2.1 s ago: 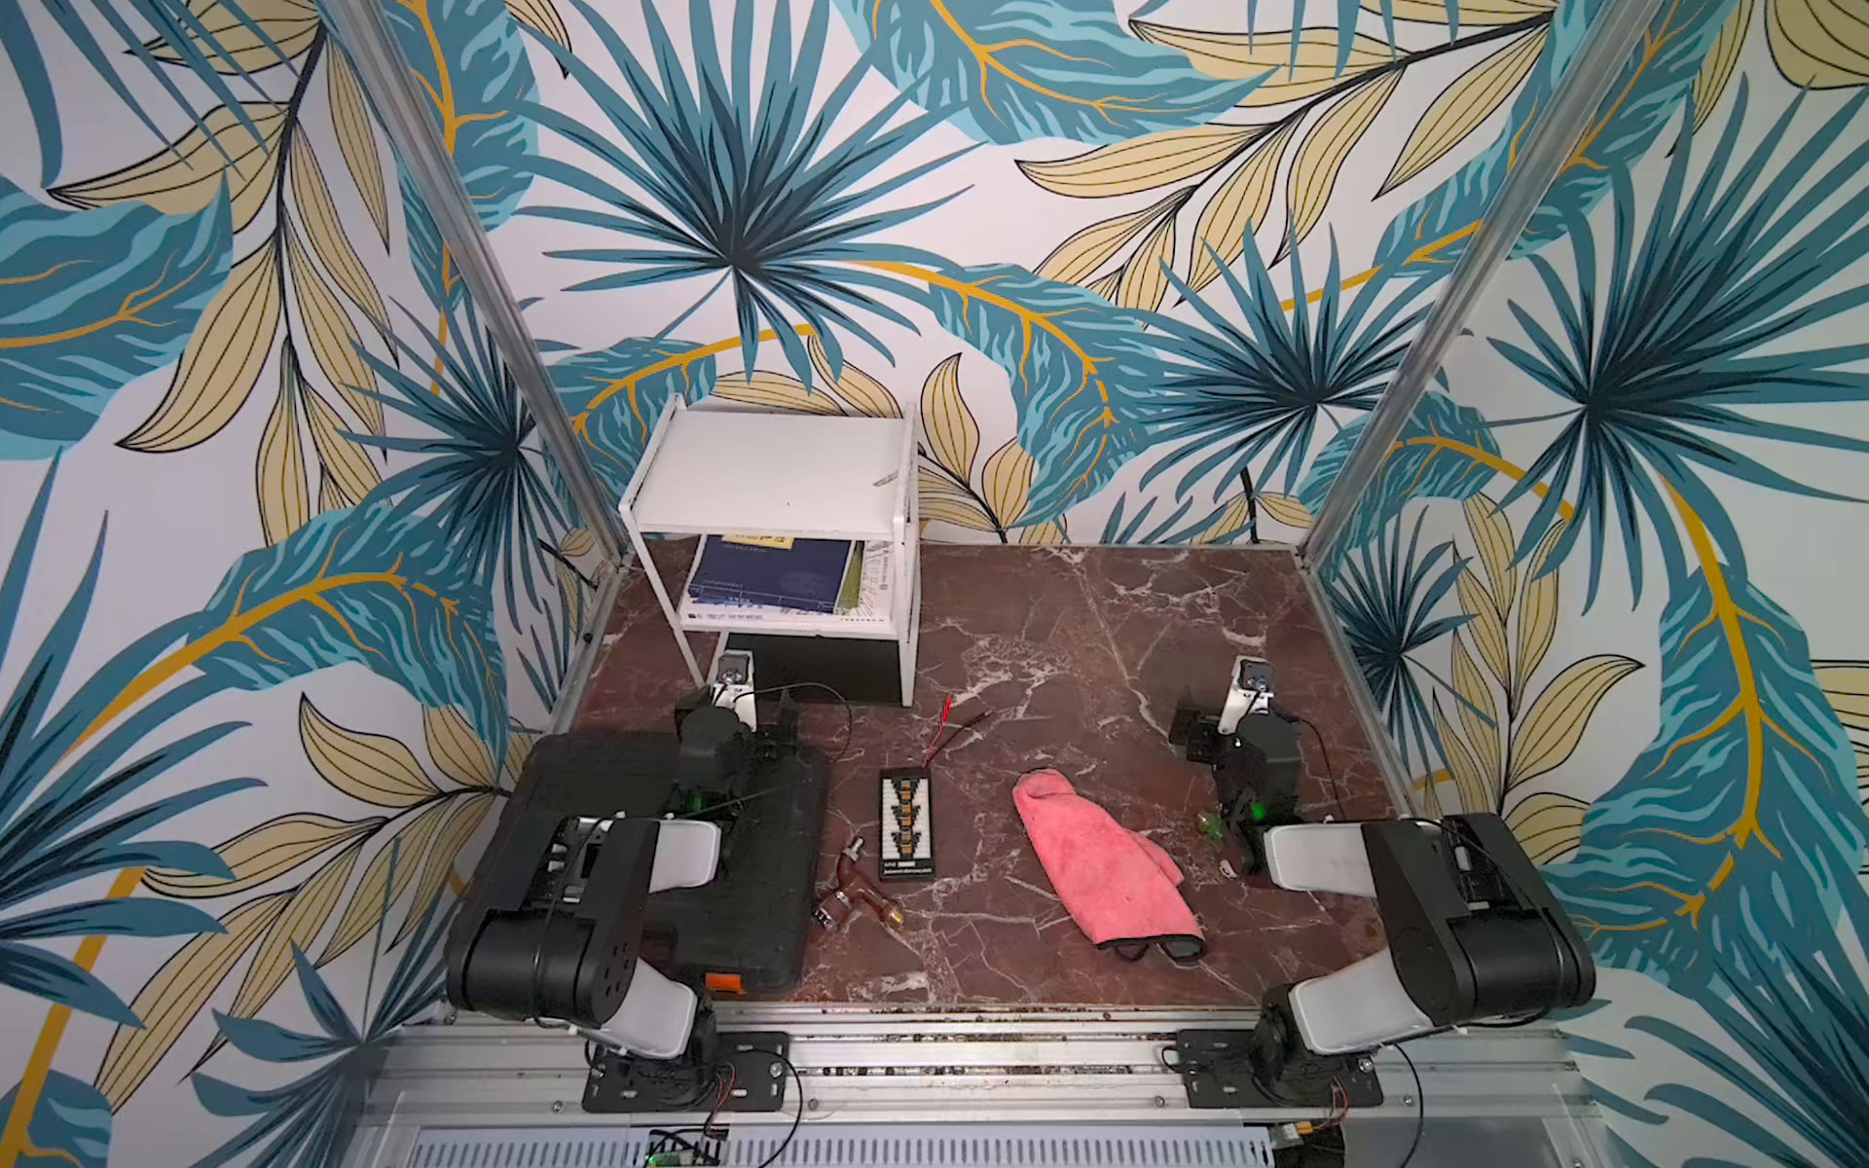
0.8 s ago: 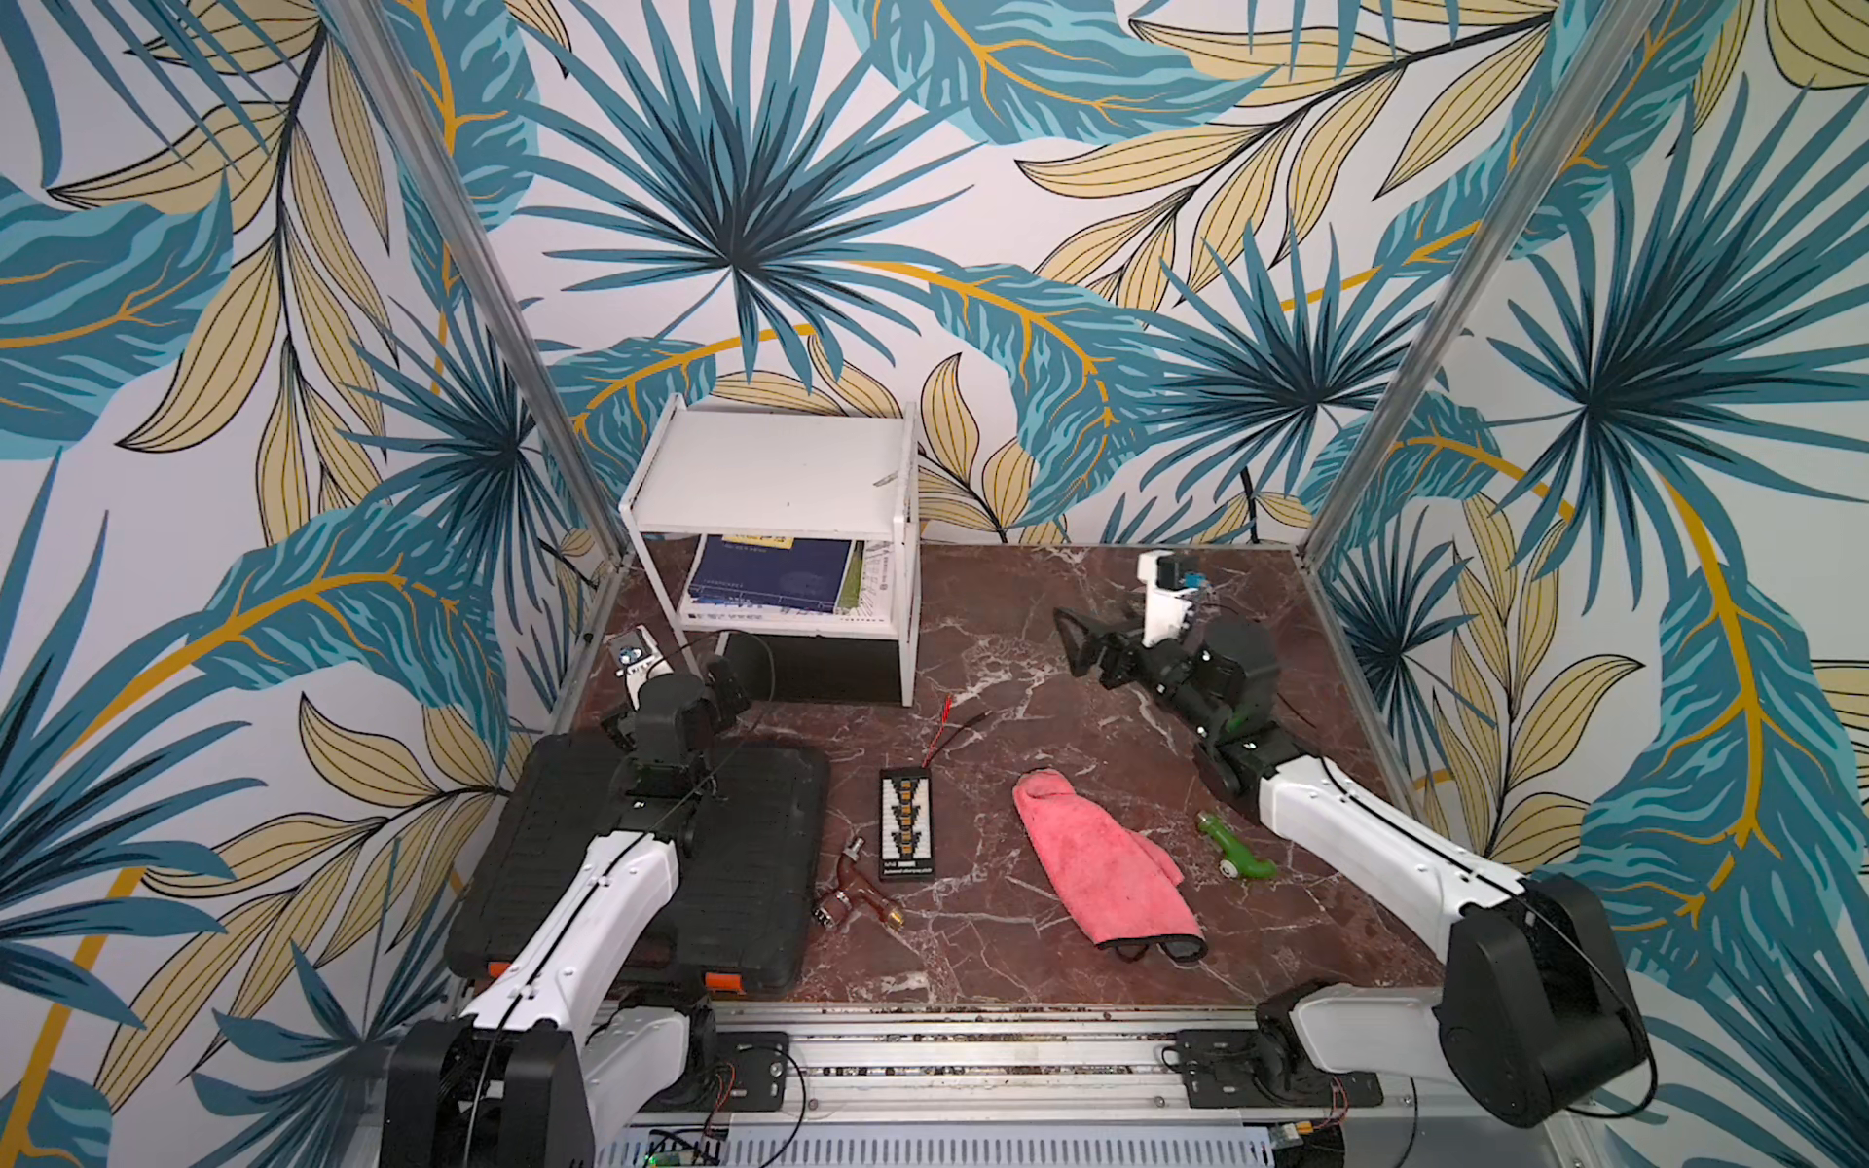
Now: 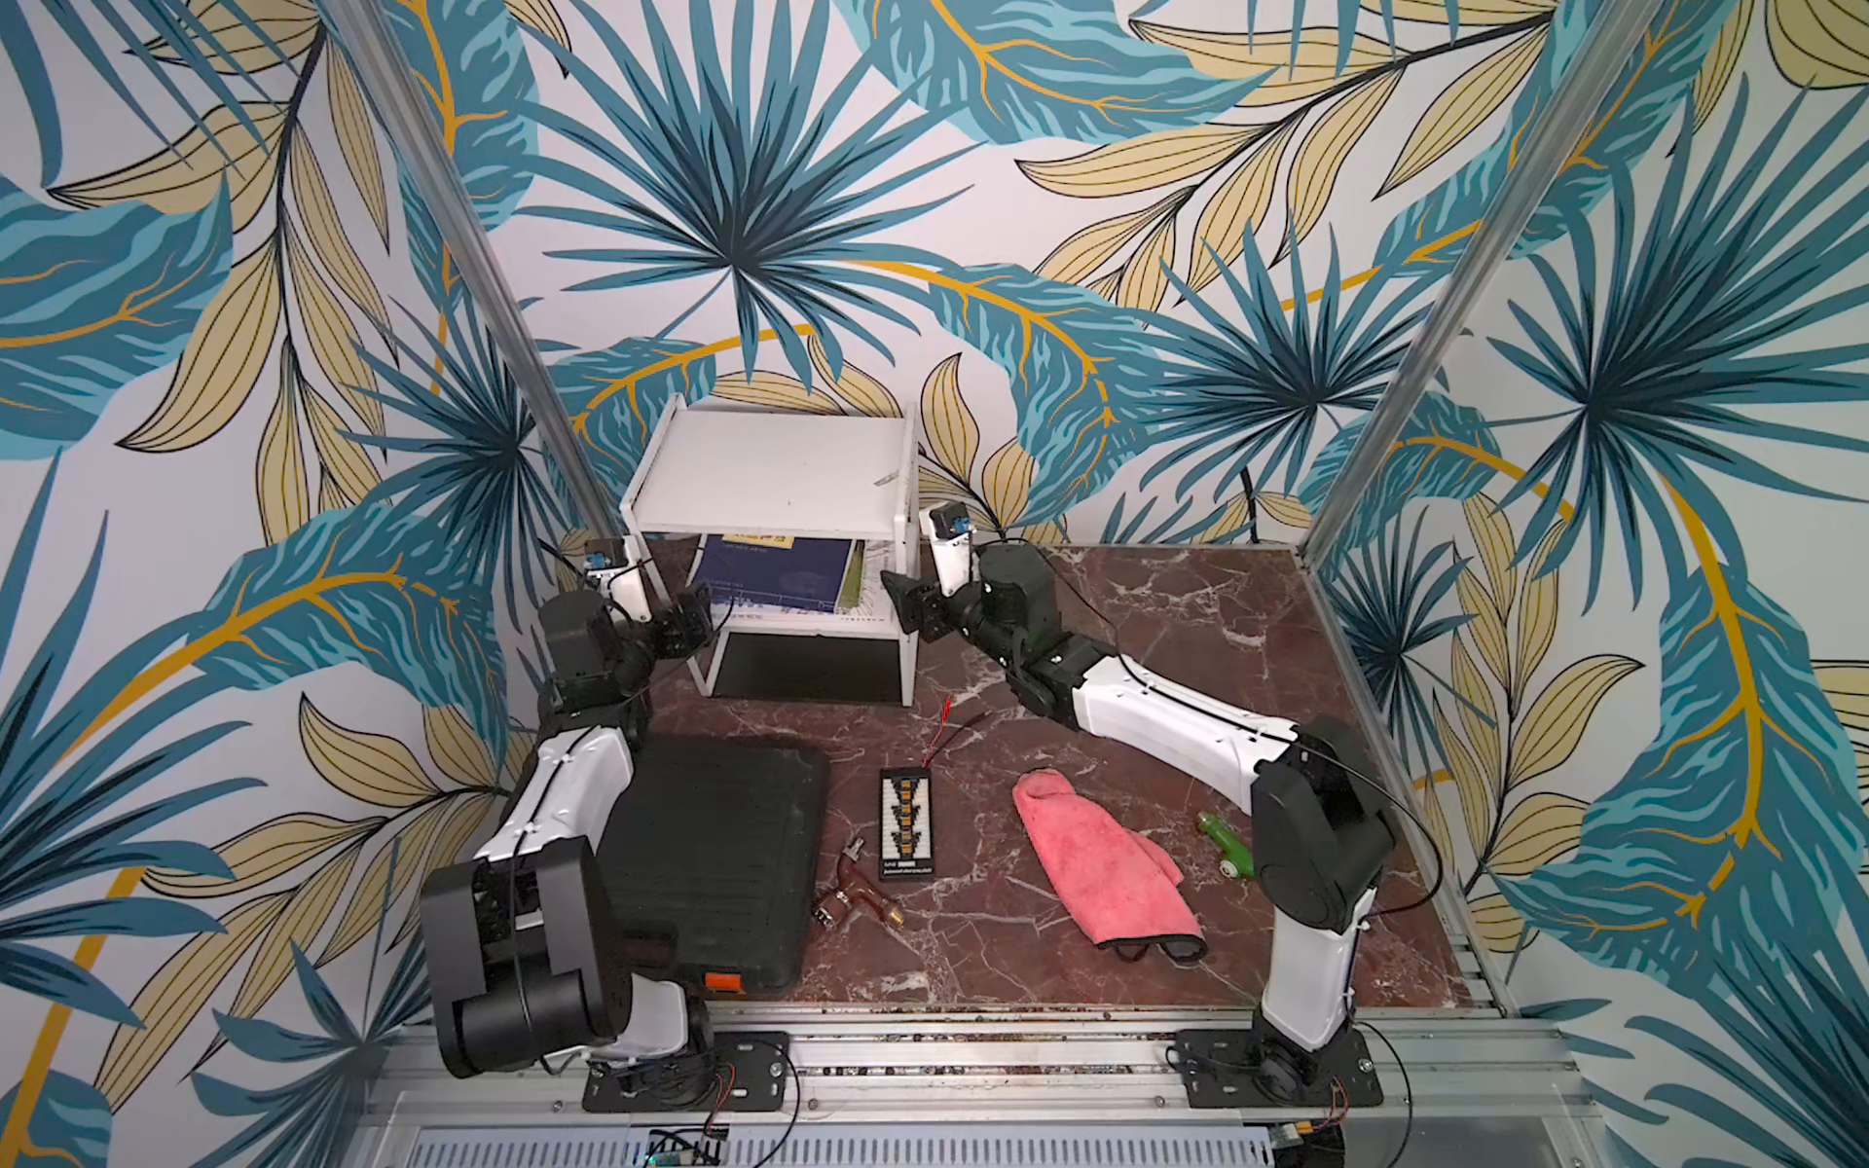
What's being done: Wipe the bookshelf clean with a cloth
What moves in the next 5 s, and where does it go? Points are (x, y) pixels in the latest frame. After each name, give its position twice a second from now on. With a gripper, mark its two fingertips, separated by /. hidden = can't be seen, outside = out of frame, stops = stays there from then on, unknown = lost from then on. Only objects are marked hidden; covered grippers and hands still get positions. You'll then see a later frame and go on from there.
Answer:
white bookshelf with books: (783, 543) (801, 543) (894, 555) (972, 566) (1019, 572) stops
pink cloth: (1104, 864) (1104, 864) (1104, 864) (1104, 864) (1104, 864) (1104, 864) (1080, 847) (969, 761) (884, 717) (903, 709) (939, 712)
robot's left gripper: (644, 590)/(705, 584) (671, 582)/(687, 583) (778, 604)/(788, 605) (889, 625)/(899, 627) (883, 648)/(938, 662) (829, 669)/(908, 668) (819, 657)/(894, 649) (837, 623)/(905, 620) (801, 634)/(875, 624) (843, 640)/(910, 639) (864, 623)/(909, 624)
robot's right gripper: (885, 575)/(932, 550) (890, 573)/(899, 569) (1004, 582)/(1011, 579) (1122, 606)/(1129, 604) (1118, 706)/(1185, 702) (1092, 854)/(1158, 873) (1084, 852)/(1117, 852) (945, 727)/(949, 721) (915, 748)/(916, 742) (953, 731)/(954, 725) (1010, 694)/(1010, 690)

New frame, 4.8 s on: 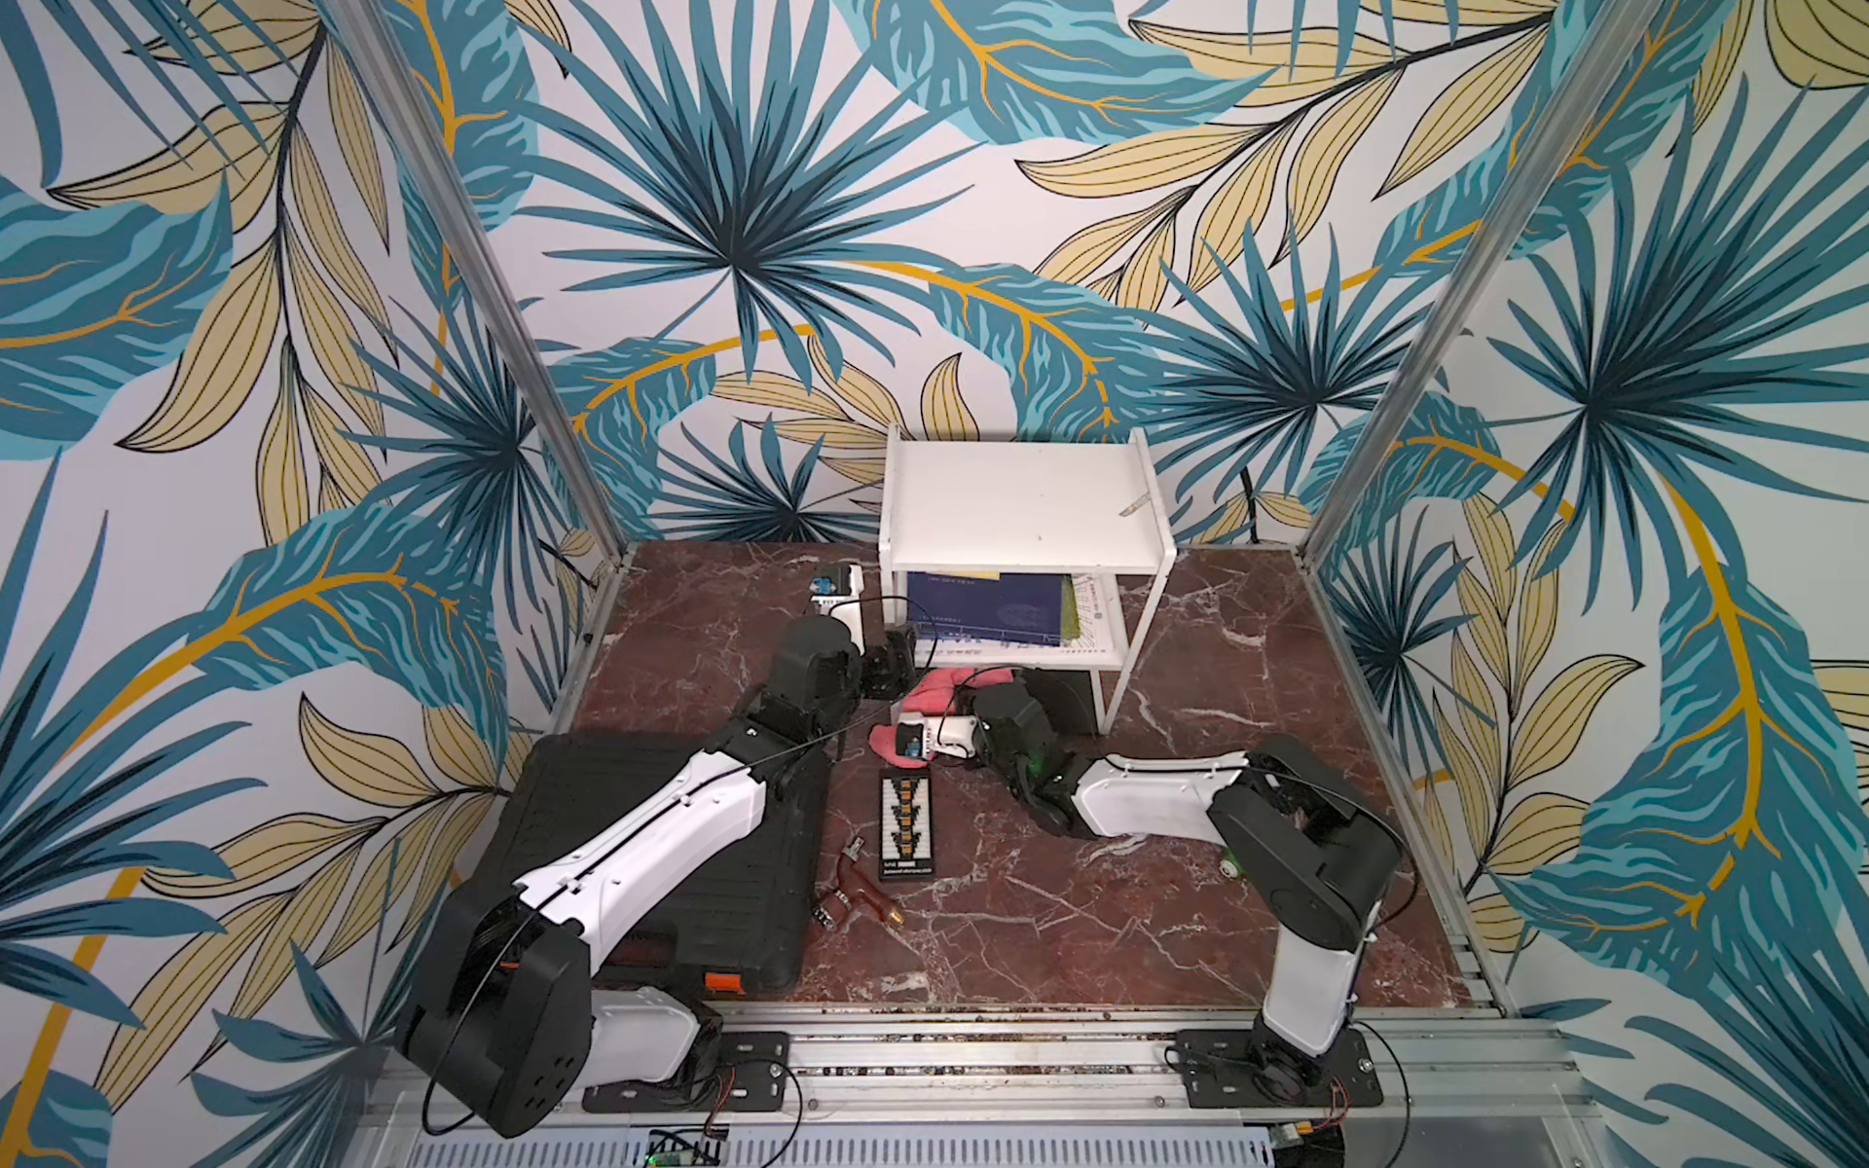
pink cloth: (934, 712) (946, 712) (951, 711) (986, 718) (1069, 713) (1095, 711) (1095, 688) (1095, 666) (1091, 672) (1089, 668) (1109, 667)
robot's right gripper: (961, 691)/(961, 686) (982, 690)/(981, 685) (1037, 687)/(1037, 682) (1037, 696)/(1037, 691) (1133, 718)/(1140, 715) (1119, 756)/(1125, 758) (1150, 731)/(1153, 734) (1122, 623)/(1124, 627) (1093, 632)/(1095, 635) (1069, 615)/(1072, 618) (1117, 590)/(1120, 593)

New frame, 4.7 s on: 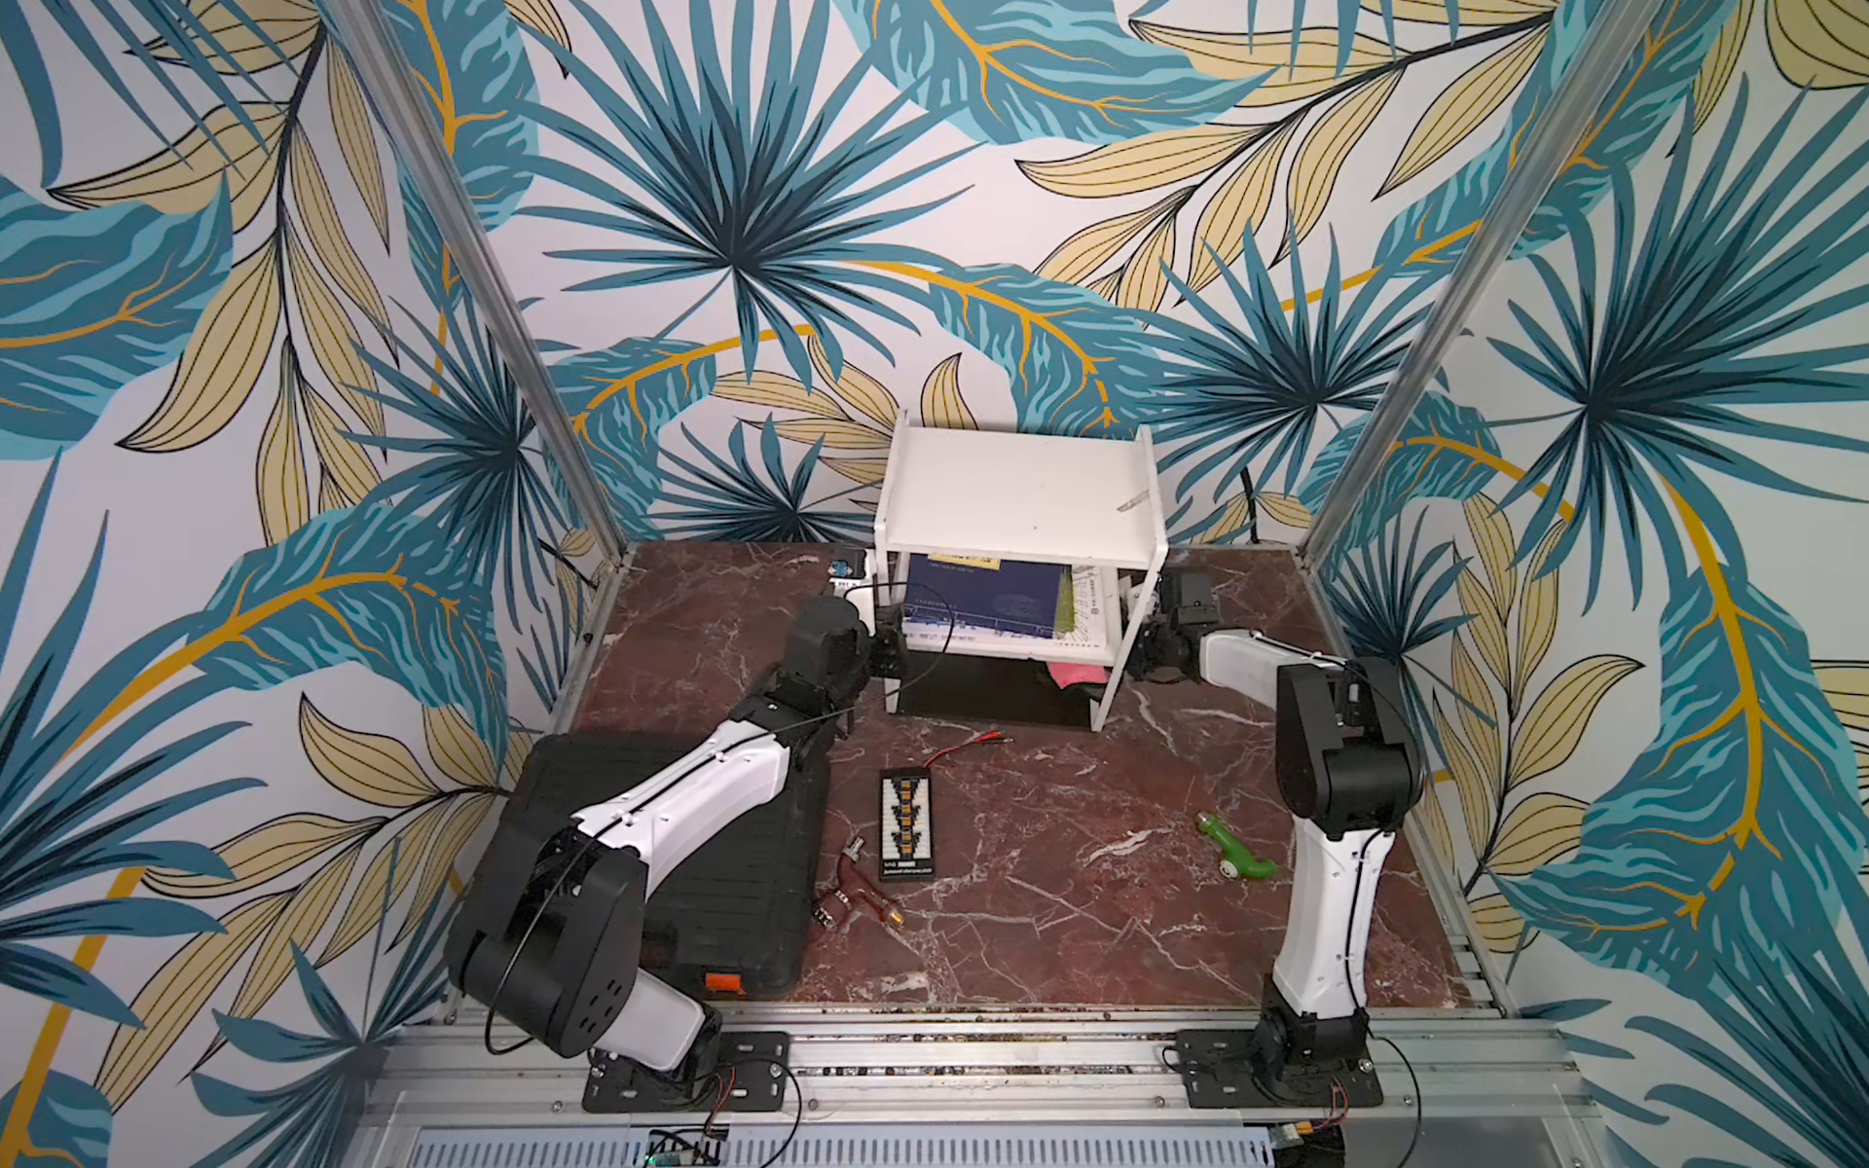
pink cloth: (1089, 663) (1122, 669) (1154, 675) (1159, 682) (1057, 692) (943, 675) (855, 629) (848, 599) (864, 562) (870, 587) (872, 626)
robot's left gripper: (890, 609)/(904, 611) (889, 610)/(903, 611) (894, 629)/(920, 628) (914, 681)/(977, 721) (1097, 726)/(1111, 746) (899, 758)/(904, 758) (884, 716)/(888, 715) (881, 616)/(884, 615) (899, 581)/(903, 579) (910, 670)/(913, 669) (902, 674)/(905, 672)
robot's right gripper: (1074, 635)/(1078, 638) (1118, 577)/(1122, 580) (1218, 620)/(1222, 623) (1163, 677)/(1165, 676) (1091, 689)/(1093, 683) (1126, 668)/(1175, 667) (1114, 603)/(1165, 600) (1113, 585)/(1165, 584) (1108, 587)/(1158, 589) (1103, 595)/(1150, 598) (1095, 605)/(1142, 608)

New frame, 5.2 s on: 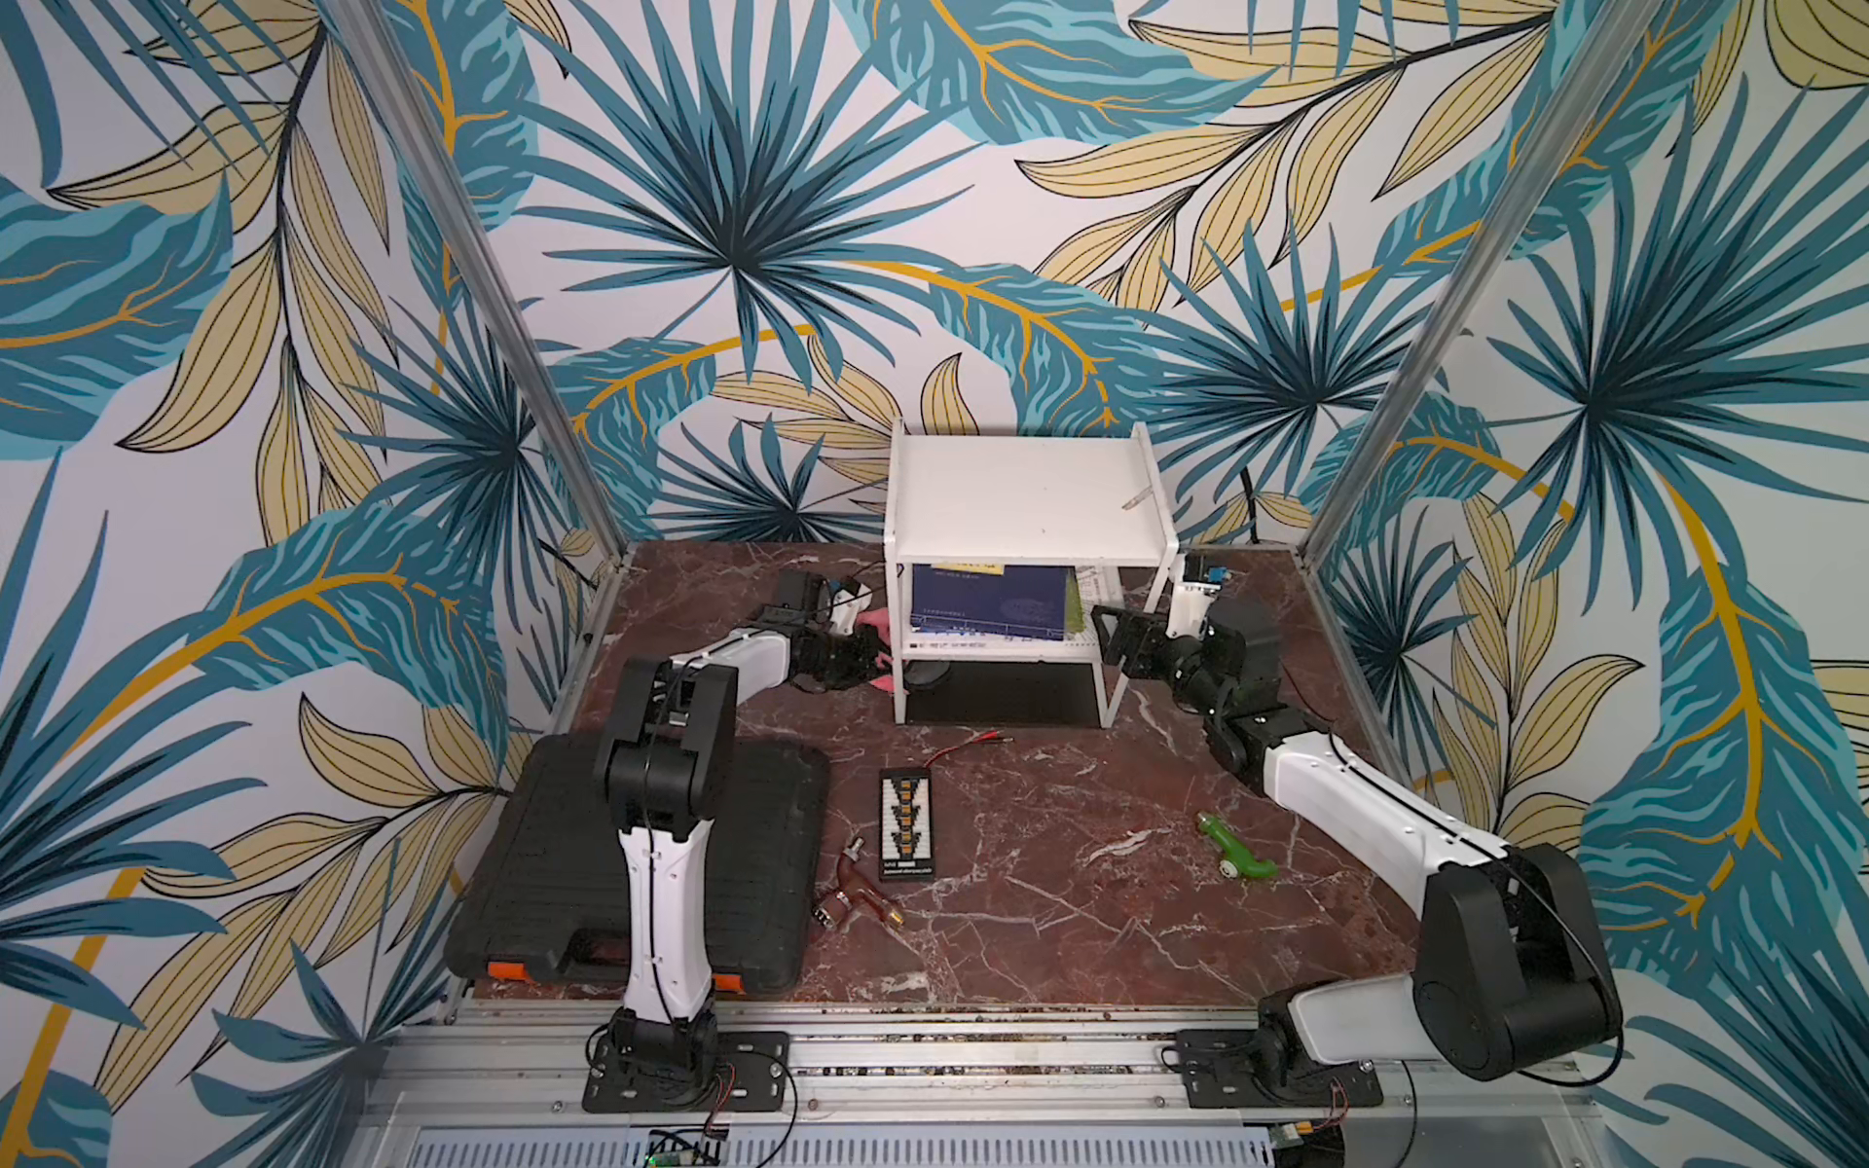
pink cloth: (873, 642) (872, 540) (868, 472) (862, 534) (861, 566) (856, 613) (895, 653) (973, 675) (986, 663) (1001, 647) (1079, 672)
robot's left gripper: (900, 663)/(903, 662) (854, 595)/(858, 594) (907, 526)/(911, 525) (885, 576)/(889, 575) (877, 625)/(882, 624) (881, 612)/(886, 613) (901, 686)/(906, 686) (1019, 716)/(1022, 719) (1022, 712)/(1033, 722) (784, 715)/(853, 692) (797, 676)/(867, 655)
robot's right gripper: (1095, 609)/(1143, 612) (1101, 599)/(1150, 603) (1107, 595)/(1156, 599) (1107, 601)/(1157, 604) (1114, 609)/(1165, 613) (1126, 604)/(1180, 608) (1126, 625)/(1181, 628) (1054, 650)/(1085, 630) (1004, 662)/(1006, 658) (972, 643)/(976, 641) (1066, 660)/(1070, 659)

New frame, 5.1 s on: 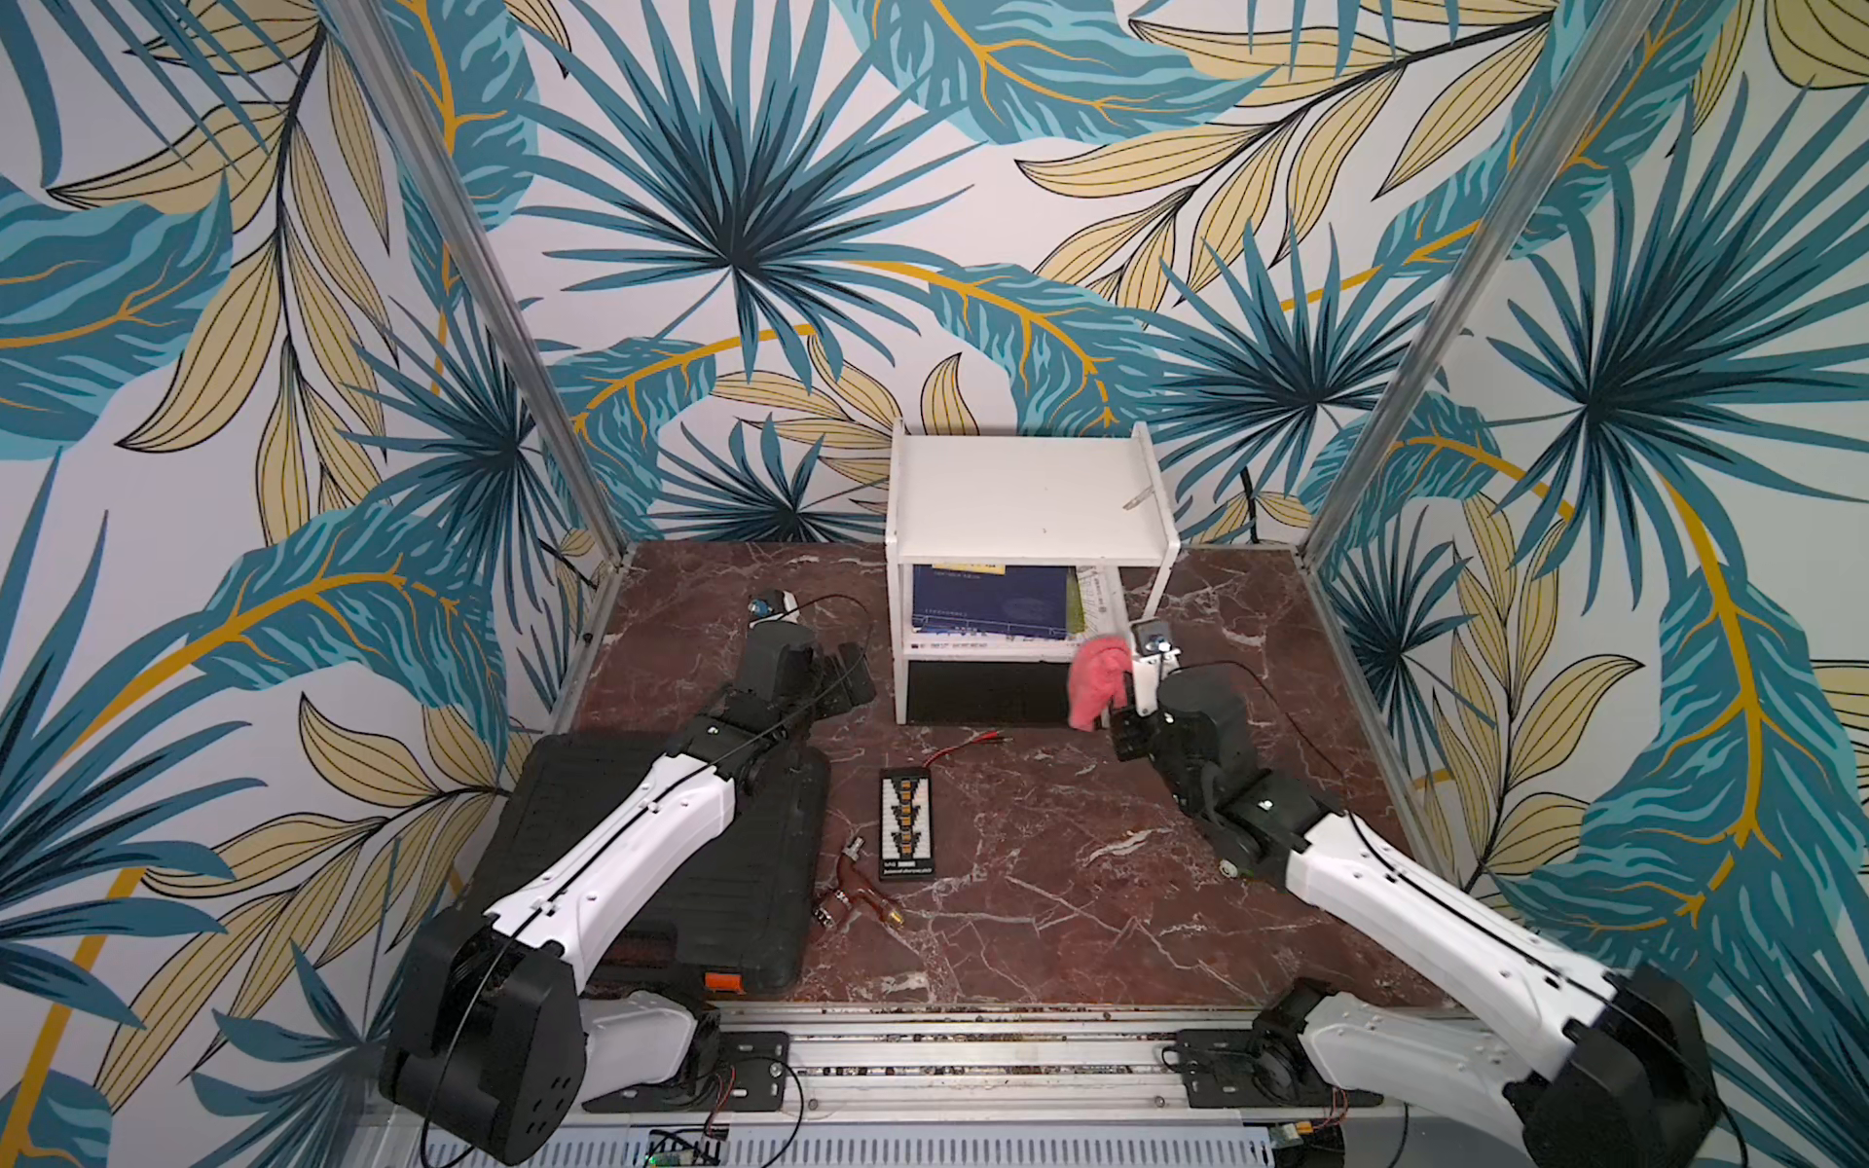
pink cloth: (1098, 680) (1089, 628) (1162, 639) (1139, 612) (1149, 554) (1180, 474) (1161, 534) (1182, 627) (1211, 588) (1183, 602) (1169, 491)
robot's left gripper: (794, 676)/(865, 655) (843, 647)/(912, 645) (854, 626)/(924, 636) (868, 595)/(918, 603) (883, 600)/(920, 609) (892, 603)/(926, 611) (899, 601)/(929, 608) (898, 602)/(928, 609) (899, 599)/(928, 606) (901, 597)/(912, 601) (899, 596)/(908, 599)
robot's right gripper: (1123, 675)/(1127, 673) (1136, 640)/(1141, 640) (1188, 621)/(1193, 622) (1180, 543)/(1182, 545) (1151, 522)/(1153, 524) (1173, 478)/(1176, 480) (1159, 532)/(1161, 534) (1187, 639)/(1190, 640) (1205, 562)/(1209, 561) (1221, 575)/(1226, 573) (1178, 507)/(1182, 507)

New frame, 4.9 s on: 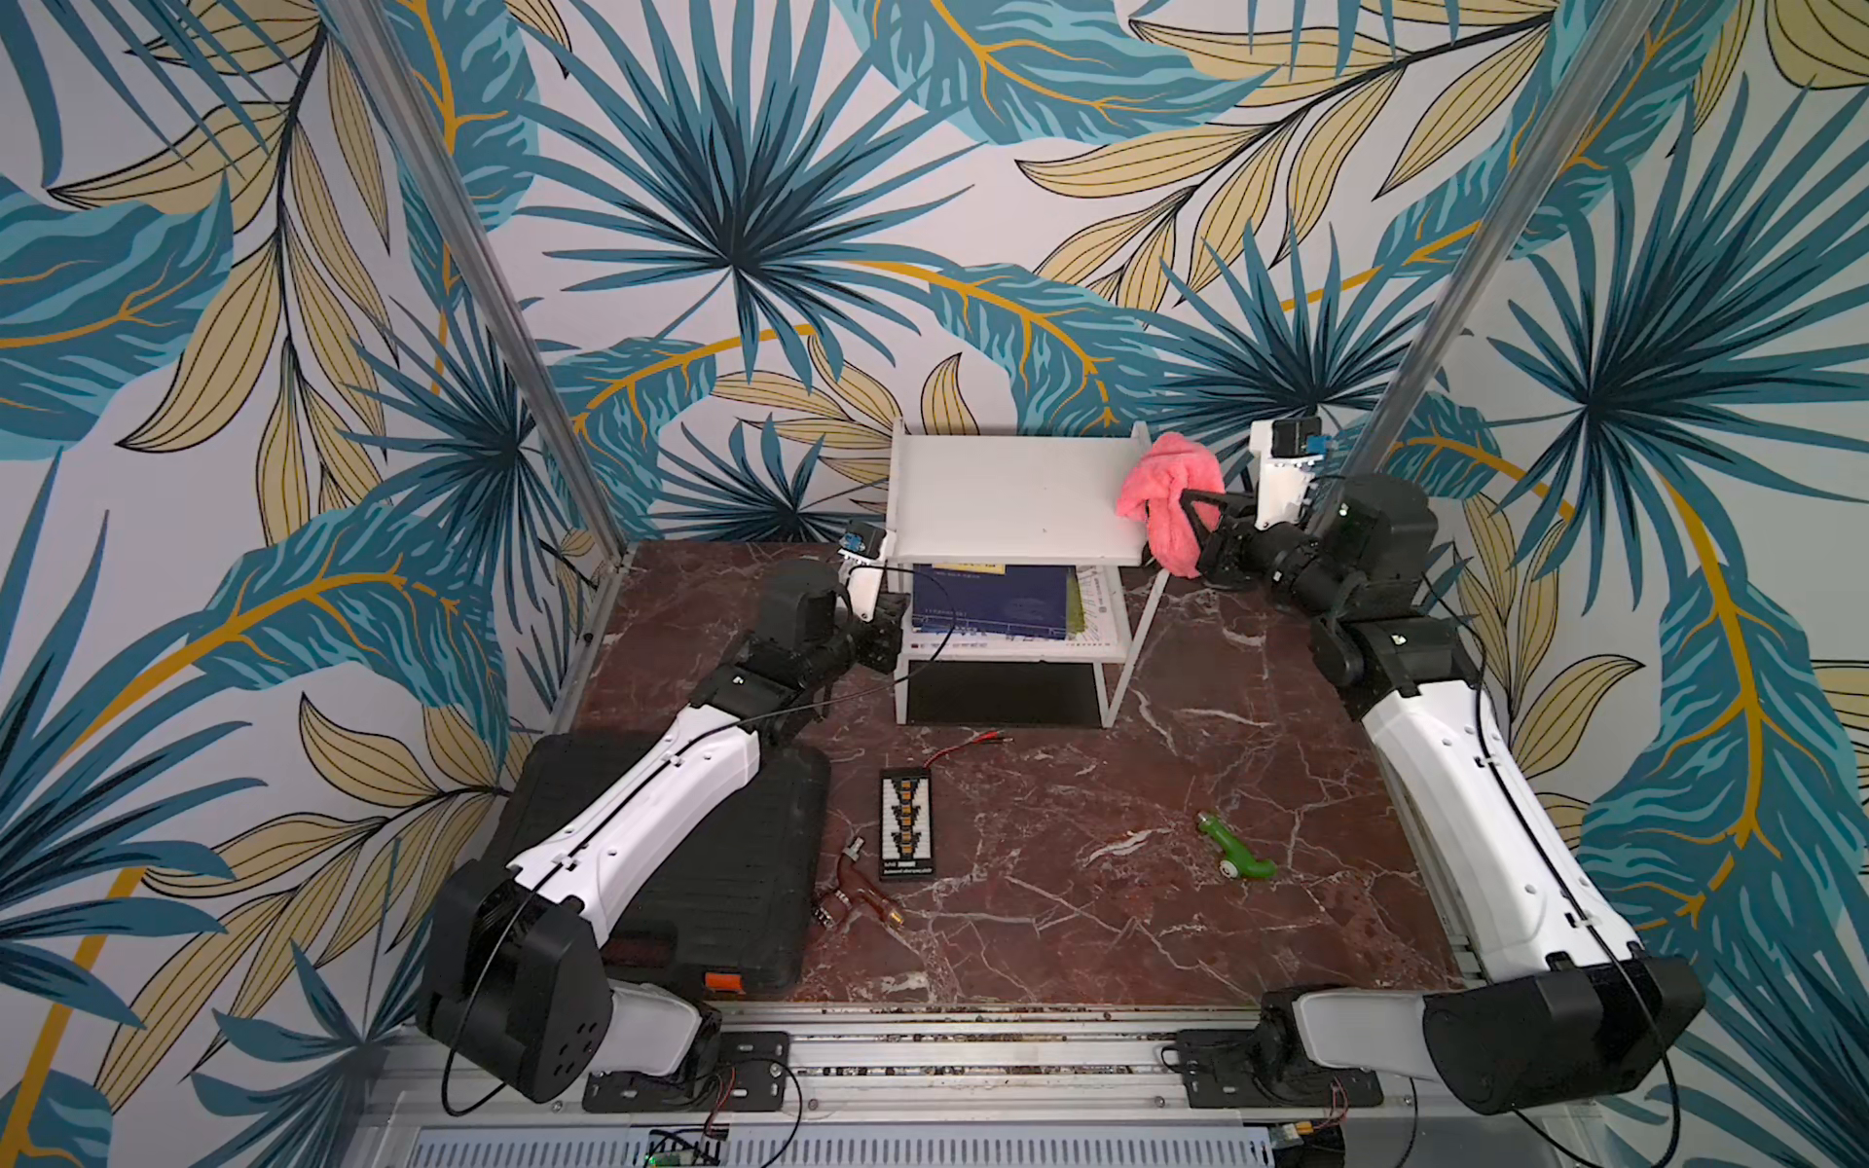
pink cloth: (1171, 496) (1158, 470) (1145, 447) (1128, 432) (1097, 433) (1046, 469) (994, 504) (1051, 514) (1135, 518) (1176, 505) (1154, 461)
robot's right gripper: (1181, 498)/(1185, 497) (1148, 464)/(1153, 464) (1140, 421)/(1144, 420) (1011, 464)/(1015, 461) (1074, 445)/(1079, 443) (961, 486)/(964, 483) (1001, 531)/(1004, 527) (1115, 570)/(1118, 566) (1121, 544)/(1126, 541) (1178, 476)/(1181, 476) (1181, 471)/(1184, 472)

